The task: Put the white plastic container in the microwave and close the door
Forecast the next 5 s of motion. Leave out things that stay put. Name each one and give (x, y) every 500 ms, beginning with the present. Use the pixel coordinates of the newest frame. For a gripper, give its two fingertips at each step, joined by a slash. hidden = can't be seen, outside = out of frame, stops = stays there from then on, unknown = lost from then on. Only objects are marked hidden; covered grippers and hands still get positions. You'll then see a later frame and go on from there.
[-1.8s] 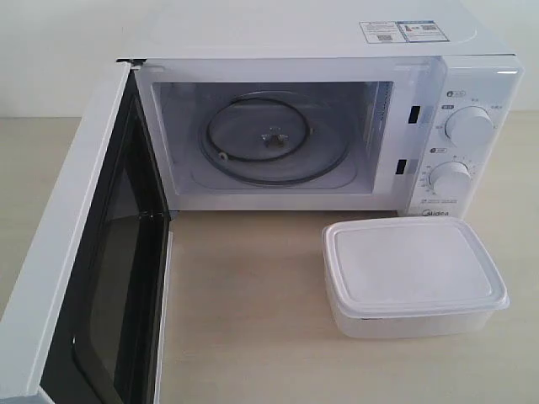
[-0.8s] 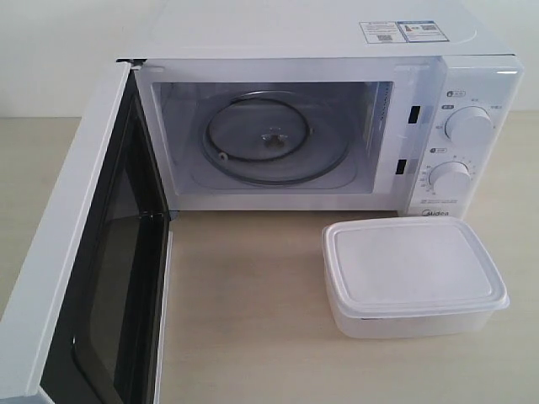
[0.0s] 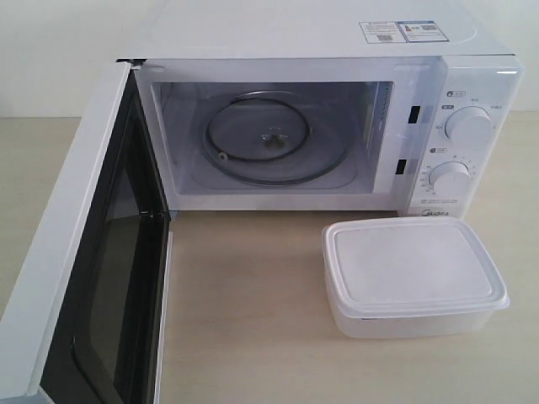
robot's right gripper: outside (466, 220)/(466, 220) (512, 193)/(512, 193) outside outside (517, 198)/(518, 198) (473, 285)/(473, 285) (461, 339)/(462, 340) (464, 312)/(471, 320) (434, 297)/(463, 329) (392, 157)/(413, 196)

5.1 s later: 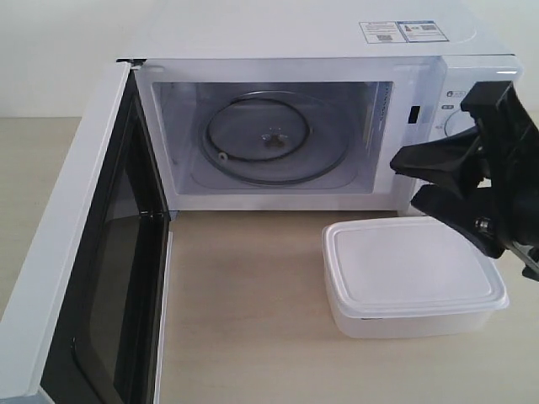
white plastic container: (414, 277) (414, 277) (414, 277) (414, 277) (414, 277) (414, 277) (413, 276) (409, 269) (408, 268) (407, 264) (383, 261)
robot's right gripper: (395, 153)/(416, 193) (424, 176)/(445, 215) (384, 267)/(403, 304) (406, 305)/(418, 346) (445, 303)/(452, 345) (455, 304)/(461, 346) (443, 301)/(451, 344) (419, 295)/(425, 335) (421, 275)/(426, 314) (426, 289)/(428, 299) (414, 288)/(416, 298)

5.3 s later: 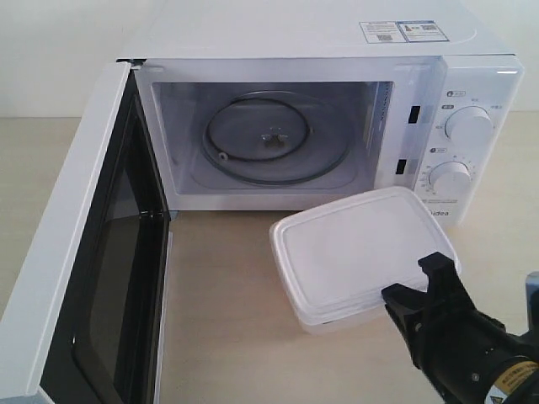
white plastic container: (365, 259) (323, 257) (277, 202) (269, 173) (271, 152) (276, 136) (273, 134) (284, 142) stops
robot's right gripper: (389, 291)/(391, 298) (364, 295)/(365, 303) (301, 232)/(302, 240) (288, 205)/(289, 212) (296, 172)/(297, 180) (288, 153)/(289, 160) (293, 145)/(294, 152) (289, 134)/(294, 166) (288, 129)/(295, 160) (282, 172)/(285, 173) (284, 179)/(284, 179)

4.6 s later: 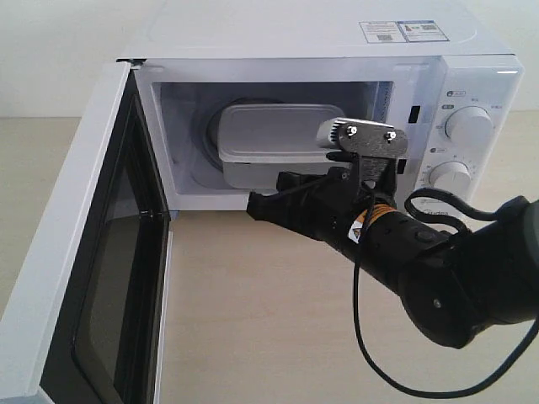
white plastic container: (286, 146) (285, 143) (285, 139) (289, 132) stops
robot's right gripper: (281, 180)/(281, 180) (285, 179)/(285, 179) (280, 169)/(280, 169) (293, 163)/(293, 163) (277, 151)/(277, 151) (270, 166)/(270, 166) (279, 187)/(279, 187) (289, 215)/(289, 214) (294, 301)/(295, 301) (309, 295)/(309, 295) (433, 184)/(434, 184)

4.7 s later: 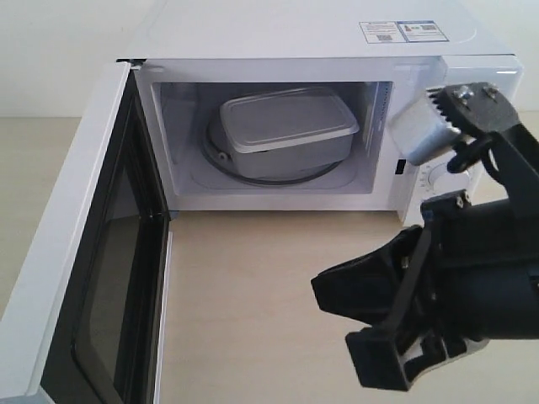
robot's right gripper: (318, 288)/(318, 288) outside outside outside outside (377, 77)/(377, 77) outside outside stops

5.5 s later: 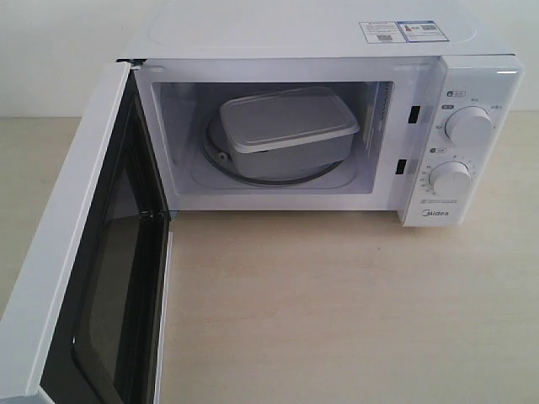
microwave door: (98, 244) (126, 239) (210, 224) (272, 194) (285, 155) (287, 164) stops
robot's left gripper: outside outside (106, 198)/(108, 199) (185, 140)/(187, 140) (182, 132)/(185, 132) (181, 130)/(184, 130) (182, 132)/(185, 132) (184, 136)/(187, 137) (189, 150)/(191, 150) (192, 145)/(194, 145) (194, 151)/(196, 152)

